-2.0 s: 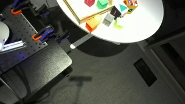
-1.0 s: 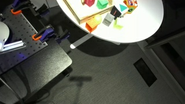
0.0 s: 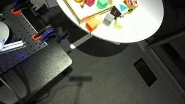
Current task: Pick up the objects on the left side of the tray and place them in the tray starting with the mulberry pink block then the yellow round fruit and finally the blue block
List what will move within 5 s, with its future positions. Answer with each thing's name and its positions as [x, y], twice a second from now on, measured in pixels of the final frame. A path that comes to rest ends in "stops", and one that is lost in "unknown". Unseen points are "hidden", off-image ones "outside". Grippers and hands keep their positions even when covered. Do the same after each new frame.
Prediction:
yellow round fruit: [78, 0] [82, 4] [81, 4] [78, 2] [80, 3] [83, 5] [81, 4] [79, 4] [80, 3] [82, 4] [80, 4]

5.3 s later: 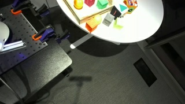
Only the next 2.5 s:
yellow round fruit: [78, 3] [81, 4] [80, 4] [81, 4] stops

